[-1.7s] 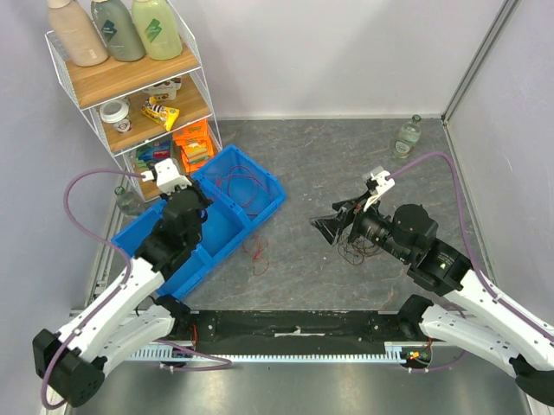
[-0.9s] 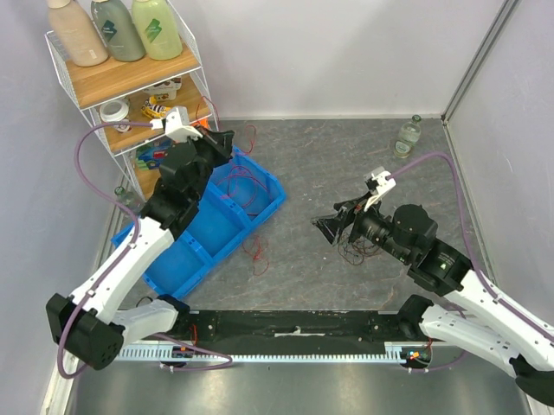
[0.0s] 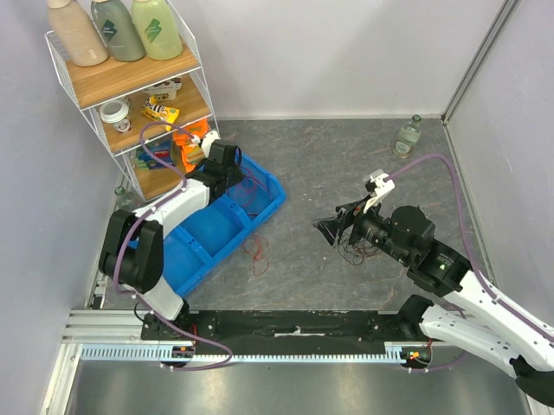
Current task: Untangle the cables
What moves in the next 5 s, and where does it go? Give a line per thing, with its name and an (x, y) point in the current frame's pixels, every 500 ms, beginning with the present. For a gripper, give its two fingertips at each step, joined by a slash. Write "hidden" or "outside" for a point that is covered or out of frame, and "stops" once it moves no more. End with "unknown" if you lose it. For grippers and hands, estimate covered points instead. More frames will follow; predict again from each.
robot's left gripper: (235, 175)/(238, 173) (209, 175)/(229, 164) (211, 191)/(219, 187) (212, 185)/(212, 185) (230, 171)/(230, 171) (224, 188)/(242, 181) (225, 216)/(242, 214) (238, 243)/(249, 241) (239, 244)/(250, 242) (239, 244)/(250, 242) (248, 254)/(258, 252)
robot's right gripper: (315, 220)/(335, 208) (310, 221)/(331, 210) (312, 222)/(332, 209) (312, 223)/(332, 211) (311, 224)/(331, 211) (311, 225)/(331, 213) (269, 276)/(282, 269) (255, 259)/(261, 255) (253, 250)/(258, 248) (250, 251)/(250, 251) (268, 258)/(268, 258)

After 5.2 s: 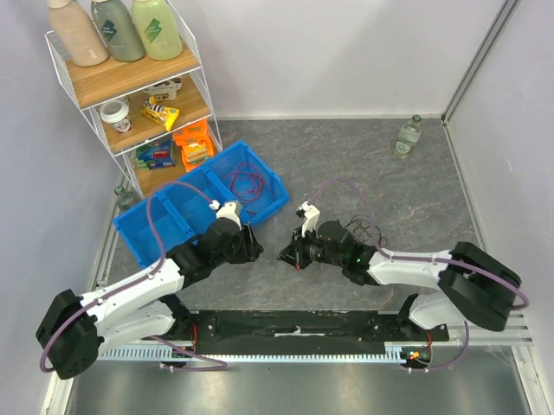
thin red cable: (246, 251) (246, 251) (250, 250) (267, 249) (287, 249) (293, 243) (295, 237) (289, 252) (290, 267) (293, 246) (289, 235)
robot's left gripper: (249, 249)/(261, 248) (240, 248)/(250, 246) (250, 243)/(250, 243) (275, 241)/(275, 241) (287, 247)/(287, 247) (291, 249)/(291, 249) (295, 251)/(295, 251) (294, 255)/(294, 255) (247, 252)/(247, 252) (274, 224)/(274, 224) (275, 222)/(275, 222)
robot's right gripper: (277, 255)/(277, 255) (292, 251)/(292, 251) (294, 256)/(294, 256) (290, 255)/(298, 250) (295, 242)/(299, 239) (300, 232)/(304, 230) (292, 230)/(298, 228) (294, 223)/(300, 222) (330, 217)/(342, 218) (303, 234)/(318, 220) (330, 220)/(351, 212)

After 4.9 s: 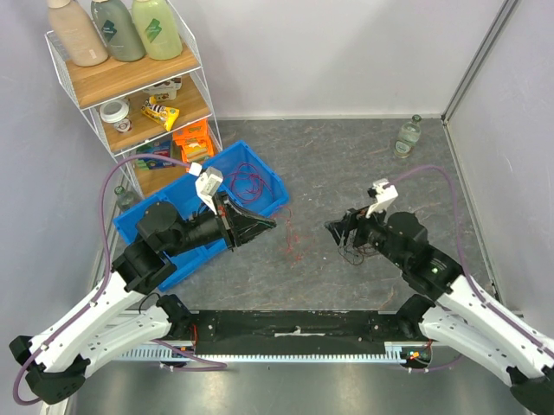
thin red cable: (289, 235) (288, 237) (290, 238) (293, 239) (299, 224) (306, 209) (312, 204) (316, 204) (320, 203) (328, 194) (335, 199)
robot's left gripper: (275, 222)/(275, 222) (275, 224)/(275, 224) (277, 224)/(277, 224) (272, 234)/(279, 238) (261, 245)/(272, 250) (272, 251)/(287, 256) (282, 249)/(298, 251) (291, 249)/(304, 247) (304, 243)/(315, 241) (294, 237)/(294, 237) (235, 225)/(235, 225)
robot's right gripper: (326, 223)/(346, 215) (304, 243)/(316, 228) (307, 242)/(307, 242) (315, 229)/(315, 229) (323, 216)/(323, 216) (329, 194)/(329, 194) (327, 188)/(327, 188) (328, 187)/(328, 187) (329, 188)/(329, 188) (377, 174)/(377, 174) (429, 183)/(429, 183)

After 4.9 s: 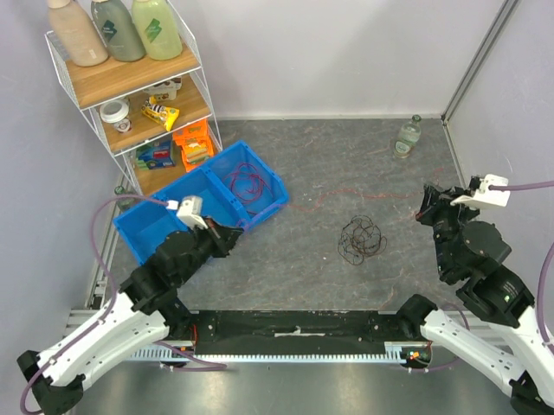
thin red cable: (338, 198) (312, 211) (279, 180) (263, 172) (251, 180) (249, 183) stops
thin black cable: (359, 241) (359, 241) (359, 241) (359, 241) (359, 241) (359, 241) (359, 241) (359, 241) (359, 241) (369, 208) (378, 172)
thin brown cable: (364, 239) (364, 239) (364, 239) (364, 239) (364, 239) (364, 239) (364, 239) (364, 239) (364, 239) (372, 204) (382, 165)
robot's left gripper: (242, 228)/(242, 228) (198, 221)/(198, 221) (204, 196)/(204, 196) (231, 178)/(231, 178) (232, 176)/(232, 176) (224, 180)/(224, 180) (226, 177)/(240, 176) (225, 174)/(248, 172) (294, 232)/(307, 239) (312, 249)/(326, 256) (305, 234)/(320, 241)
robot's right gripper: (428, 182)/(428, 182) (429, 190)/(429, 190) (356, 188)/(356, 188) (266, 196)/(266, 196) (251, 187)/(255, 186) (282, 187)/(302, 182) (327, 207)/(349, 203) (359, 208)/(380, 210) (365, 217)/(380, 219) (378, 187)/(378, 187) (380, 185)/(380, 185)

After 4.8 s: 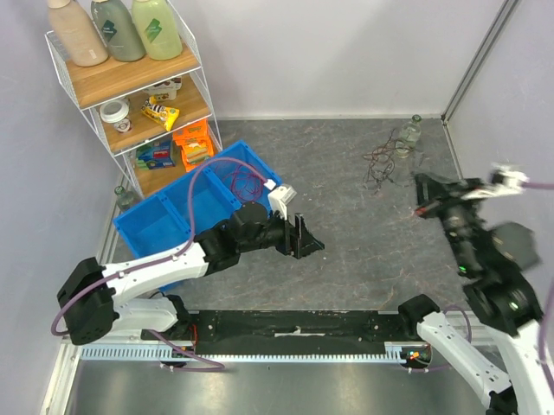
thin black cable: (382, 163) (370, 190) (340, 214) (329, 222) (319, 215) (288, 219) (281, 224) (269, 214) (270, 214) (270, 222) (269, 225)
thin brown cable: (383, 158) (377, 182) (370, 203) (364, 204) (362, 204) (371, 204) (374, 204) stops
robot's left gripper: (308, 238)/(323, 245) (298, 232)/(314, 239) (302, 229)/(316, 239) (294, 224)/(307, 232) (312, 236)/(318, 241) (297, 231)/(297, 231) (285, 221)/(285, 221) (270, 202)/(270, 202) (273, 207)/(273, 207) stops
robot's right gripper: (412, 166)/(412, 166) (391, 168)/(391, 168) (355, 182)/(355, 182) (334, 201)/(334, 201) (332, 201)/(332, 201) (379, 191)/(380, 191) (358, 211)/(380, 209) (335, 220)/(356, 210) (313, 221)/(323, 212) (299, 242)/(306, 236) (287, 248)/(293, 243)

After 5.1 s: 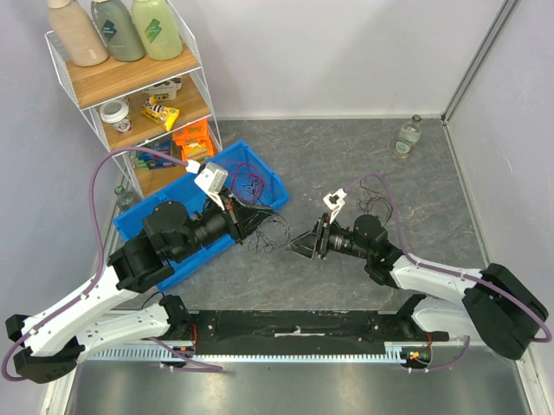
thin black cable: (268, 225) (271, 225) (270, 227) (271, 226) (269, 223) (264, 222) (252, 212) (259, 212) (295, 224) (319, 242) (321, 242)
robot's left gripper: (273, 209)/(273, 209) (274, 209)/(274, 209) (275, 210)/(275, 210) (275, 210)/(275, 210) (275, 211)/(275, 211) (247, 203)/(247, 203) (178, 201)/(178, 201) (168, 223)/(168, 223) (245, 250)/(245, 250) (268, 269)/(268, 269) (269, 264)/(272, 266)
robot's right gripper: (285, 247)/(290, 243) (279, 250)/(282, 247) (275, 251)/(278, 250) (272, 251)/(275, 249) (273, 246)/(273, 246) (292, 244)/(292, 244) (365, 221)/(365, 221) (390, 186)/(390, 186) (392, 186)/(392, 186) (396, 194)/(396, 194) (397, 194)/(397, 194)

